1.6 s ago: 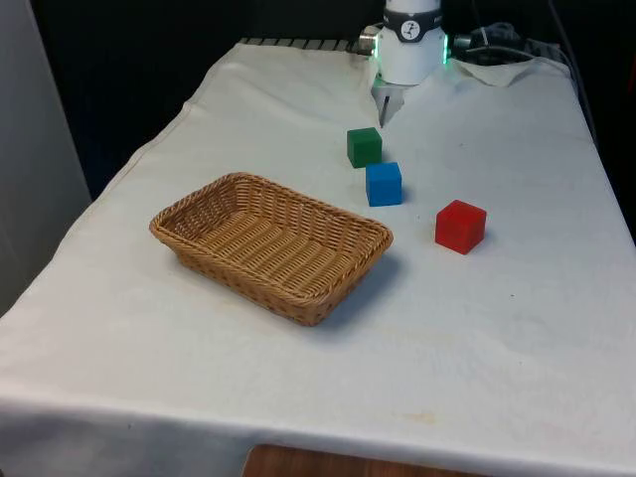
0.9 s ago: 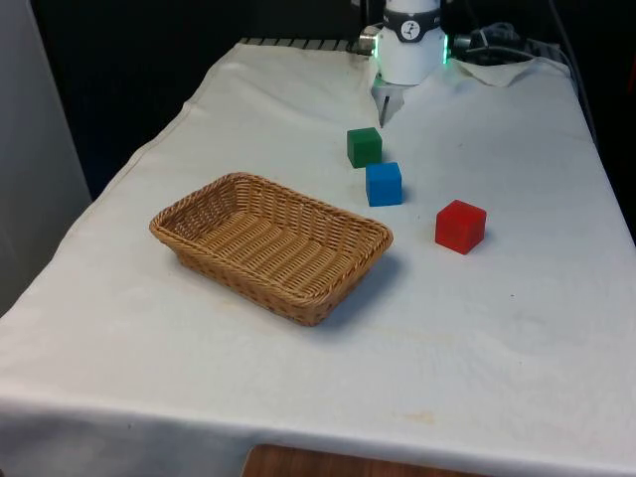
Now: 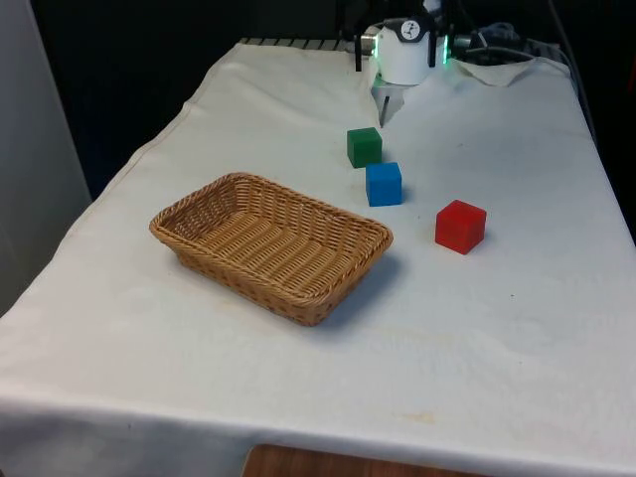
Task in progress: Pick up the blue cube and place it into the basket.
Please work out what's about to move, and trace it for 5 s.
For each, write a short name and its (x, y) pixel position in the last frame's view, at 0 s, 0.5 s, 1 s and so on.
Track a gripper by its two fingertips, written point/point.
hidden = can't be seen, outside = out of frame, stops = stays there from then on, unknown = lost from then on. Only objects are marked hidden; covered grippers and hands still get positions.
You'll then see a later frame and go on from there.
blue cube: (384, 184) (384, 184) (384, 184) (384, 184) (384, 184) (384, 184) (384, 184) (384, 184) (384, 182) (386, 174) (389, 165)
black two-finger gripper: (359, 71)/(431, 67) (356, 89)/(426, 85) (354, 108)/(421, 104) (352, 126)/(416, 122) (352, 140)/(414, 136) (355, 158)/(415, 153) (356, 170)/(416, 166) (357, 183)/(416, 179) (359, 192)/(416, 188) (364, 187)/(411, 183) (369, 182)/(407, 179)

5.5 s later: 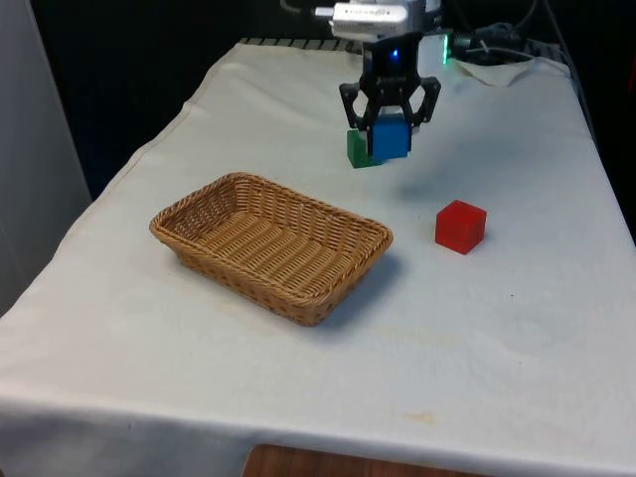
blue cube: (390, 136) (388, 107) (370, 112) (351, 123) (328, 145) (303, 171) (286, 188) (274, 199) (270, 217) (269, 238) (269, 245)
black two-finger gripper: (370, 155)/(409, 151) (367, 125)/(408, 122) (348, 131)/(392, 128) (327, 142)/(373, 140) (305, 165)/(352, 163) (281, 190)/(328, 188) (264, 207)/(311, 205) (253, 218)/(299, 216) (250, 236)/(296, 234) (249, 255)/(294, 253) (241, 257)/(301, 256)

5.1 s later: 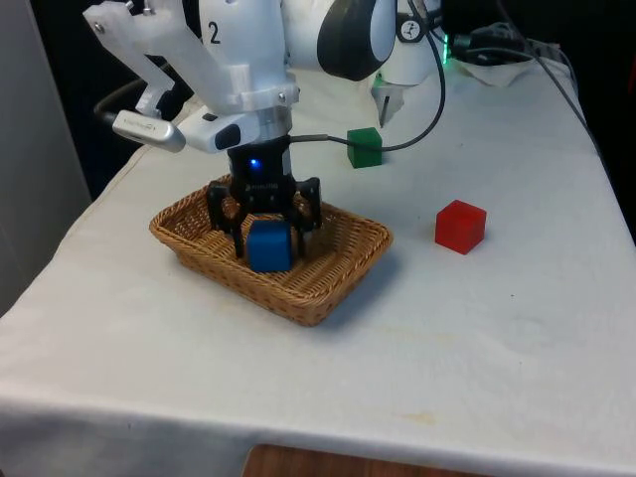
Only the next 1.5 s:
black two-finger gripper: (240, 256)/(302, 255) (236, 247)/(307, 246) (250, 215)/(326, 213) (262, 190)/(341, 187)

